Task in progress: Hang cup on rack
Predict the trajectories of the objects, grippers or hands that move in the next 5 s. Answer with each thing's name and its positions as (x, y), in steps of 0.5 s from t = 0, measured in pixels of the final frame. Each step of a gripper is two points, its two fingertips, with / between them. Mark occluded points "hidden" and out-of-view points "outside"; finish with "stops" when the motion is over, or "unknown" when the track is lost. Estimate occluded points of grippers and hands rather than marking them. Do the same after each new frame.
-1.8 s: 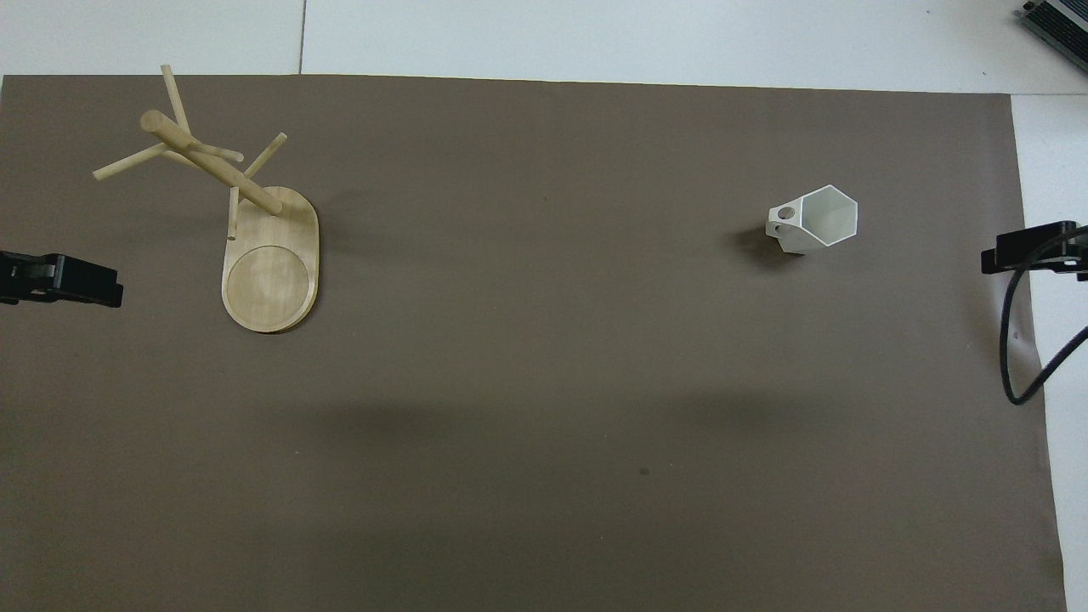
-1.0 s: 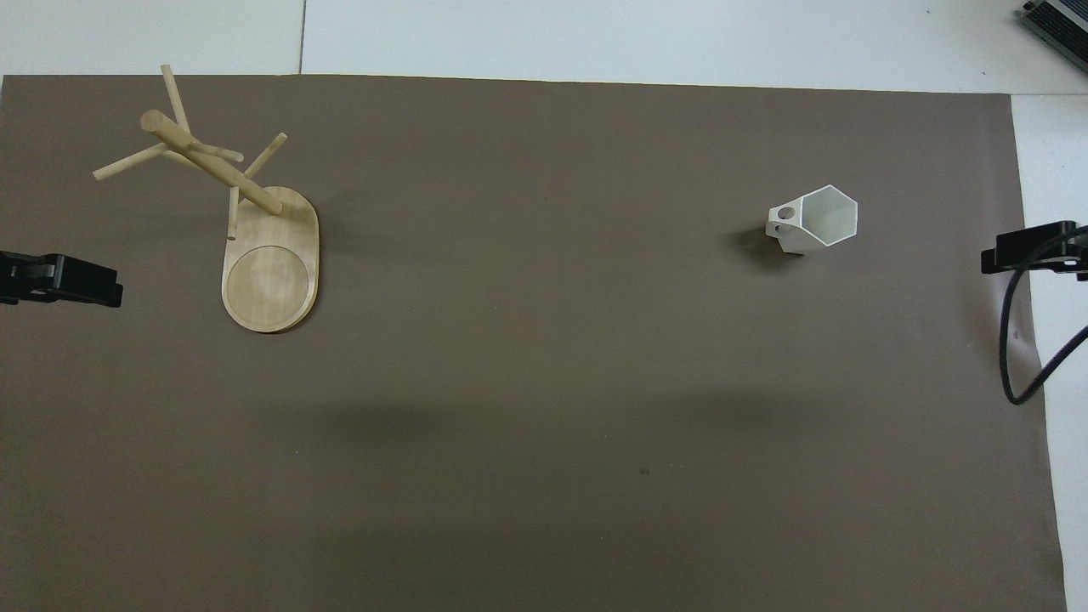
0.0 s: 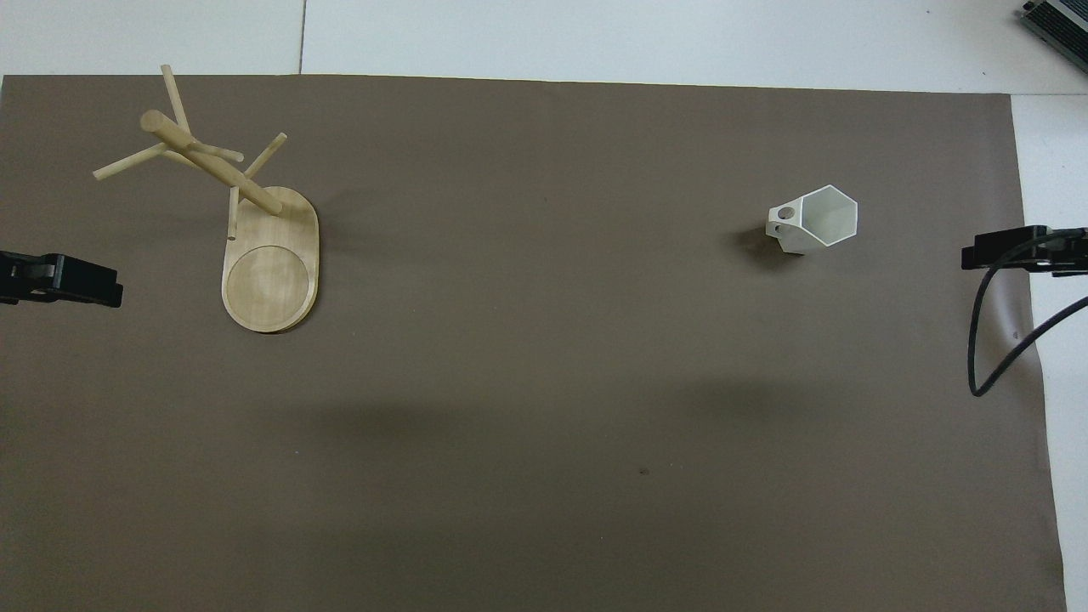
white hexagonal cup: (814, 221) (814, 221) (814, 221) (814, 221) (814, 221) (814, 221) (815, 220) (817, 219) (820, 213) (831, 204) (851, 212)
robot's right gripper: (1055, 266)/(969, 259) (1022, 262)/(942, 255) (974, 248)/(901, 242) (938, 220)/(871, 215) (900, 206)/(836, 203) (879, 210)/(819, 208) (873, 211)/(821, 209) (846, 212)/(839, 212) (845, 211)/(841, 211) (854, 198)/(850, 197) (892, 207)/(886, 207)

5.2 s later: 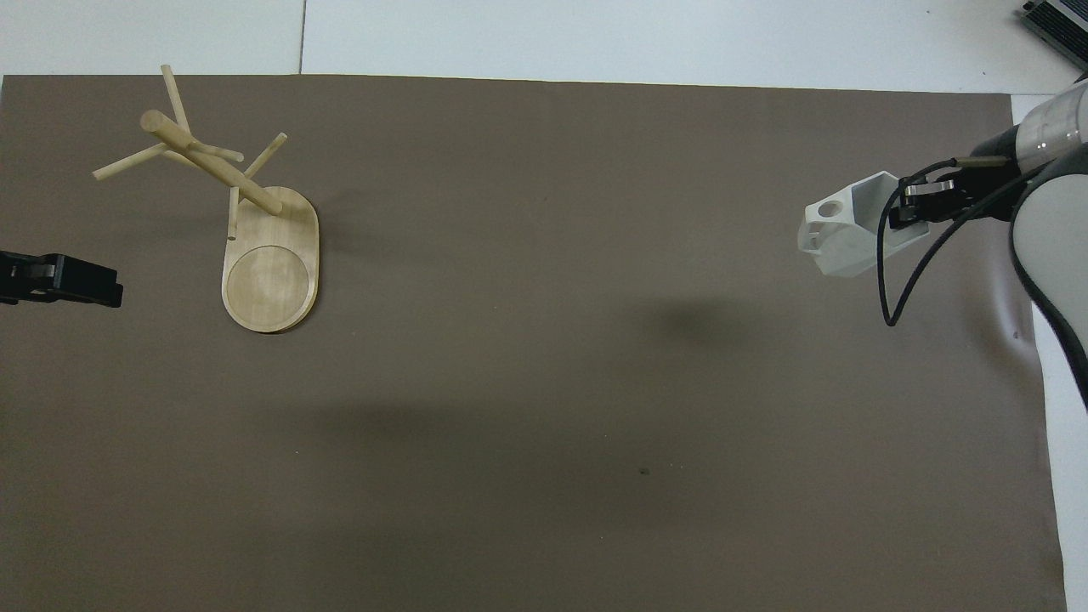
white hexagonal cup: (859, 223) (834, 235) (760, 232) (656, 219) (585, 219) (505, 221) (481, 232) (453, 227) (433, 230) (433, 238) (437, 253)
robot's left gripper: (109, 293)/(11, 291) (112, 294)/(15, 291) (179, 305)/(110, 275) (249, 320)/(201, 263) (318, 343)/(286, 269) (364, 364)/(340, 282) (385, 345)/(357, 259) (411, 335)/(379, 252) (442, 338)/(411, 257) (442, 340)/(412, 259) (429, 342)/(404, 258)
robot's right gripper: (899, 220)/(893, 220) (875, 229)/(870, 229) (788, 225)/(783, 224) (680, 209)/(675, 208) (623, 215)/(617, 214) (554, 220)/(548, 218) (527, 234)/(521, 232) (503, 235)/(498, 233) (481, 239)/(476, 236) (482, 244)/(477, 242) (484, 269)/(480, 267)

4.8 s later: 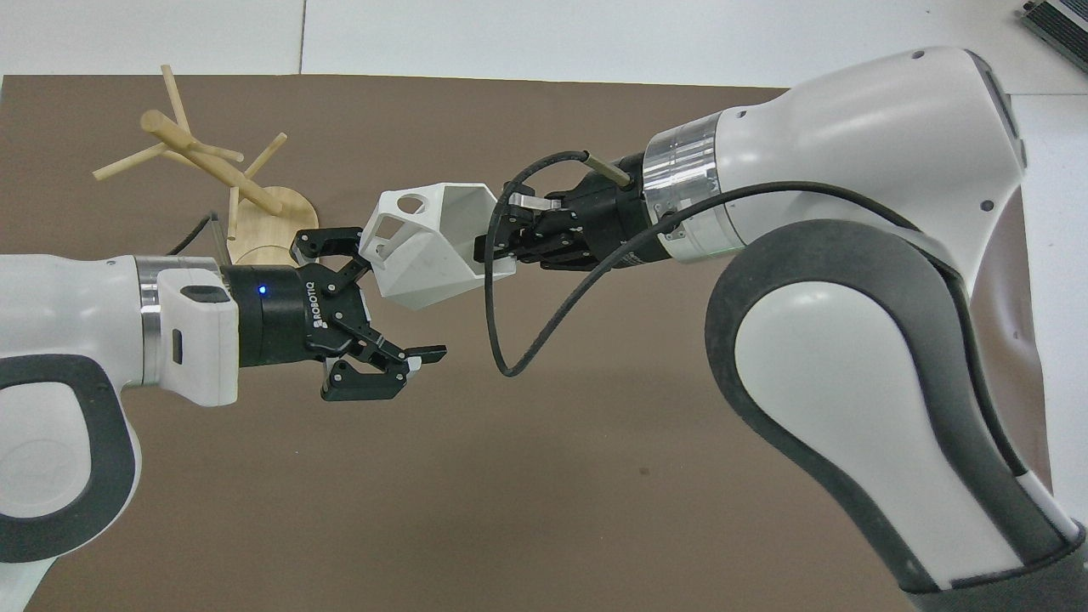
white hexagonal cup: (435, 245) (439, 266) (440, 272) (438, 274) (437, 275) (436, 278) (435, 279) (435, 279) (435, 279) (435, 279) (419, 277)
robot's left gripper: (437, 345)/(411, 262) (422, 339)/(397, 254) (420, 339)/(397, 252) (423, 344)/(402, 256) (428, 350)/(408, 261) (429, 351)/(410, 261) (431, 337)/(416, 269) (431, 337)/(416, 269) (431, 338)/(417, 270) (430, 339)/(416, 271) (402, 331)/(386, 268)
robot's right gripper: (484, 254)/(478, 252) (485, 282)/(481, 280) (485, 284)/(481, 282) (482, 287)/(477, 285) (481, 286)/(477, 285) (481, 286)/(476, 285) (481, 286)/(477, 285) (481, 286)/(477, 285) (491, 286)/(467, 277) (525, 288)/(451, 261) (587, 252)/(510, 236)

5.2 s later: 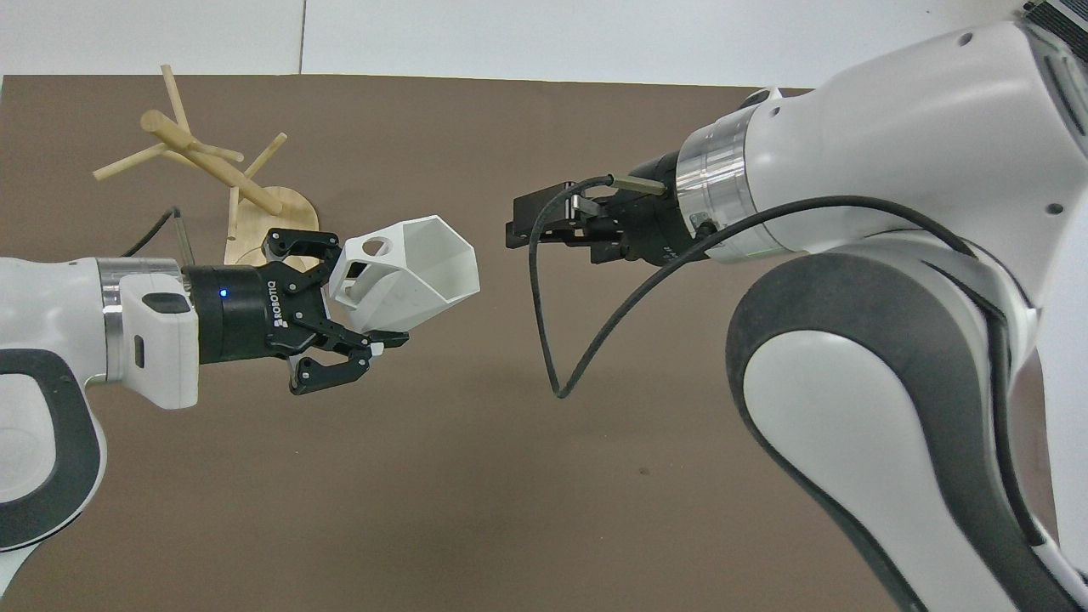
white hexagonal cup: (406, 275) (357, 260) (339, 247) (309, 210) (298, 188) (292, 179) (275, 176) (261, 175) (252, 173) (245, 168) (245, 167)
robot's left gripper: (386, 322)/(365, 263) (360, 314)/(323, 272) (350, 300)/(304, 267) (310, 250)/(259, 221) (315, 232)/(262, 210) (321, 221)/(269, 207) (307, 216)/(256, 209) (295, 210)/(246, 211) (286, 199)/(242, 209) (289, 194)/(240, 207) (289, 189)/(230, 204)
robot's right gripper: (630, 225)/(553, 216) (750, 180)/(669, 176) (940, 162)/(855, 150) (989, 209)/(900, 206) (1007, 242)/(917, 243) (1029, 263)/(939, 266) (1048, 265)/(959, 270) (1047, 266)/(958, 261) stops

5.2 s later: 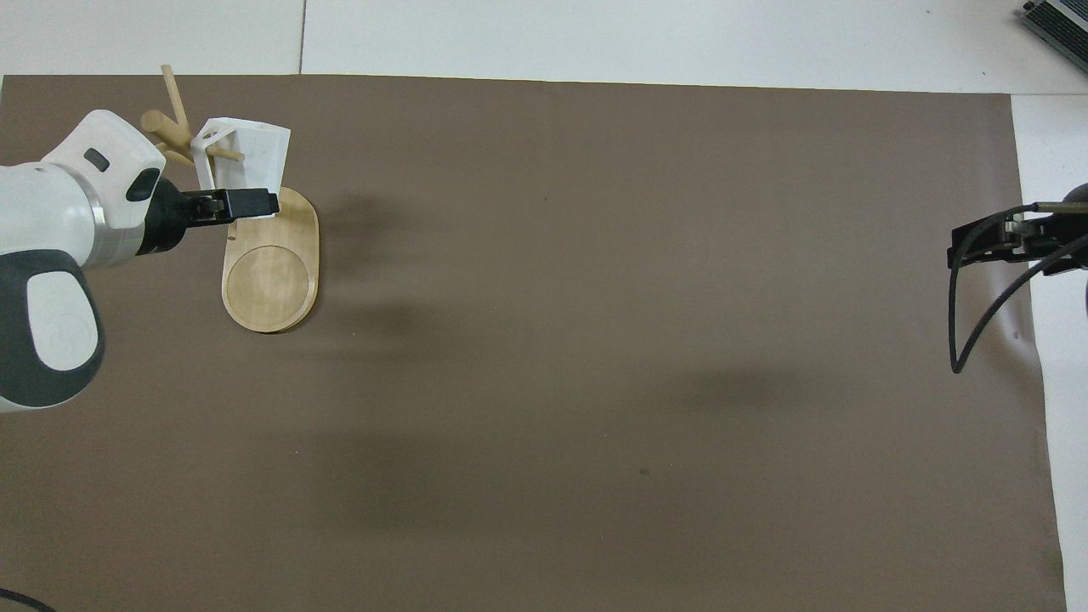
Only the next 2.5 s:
robot's left gripper: (267, 201)/(201, 209) (204, 269)/(120, 264) (168, 281)/(77, 274) (158, 263)/(64, 257) (142, 272)/(48, 268) (136, 275)/(40, 270)

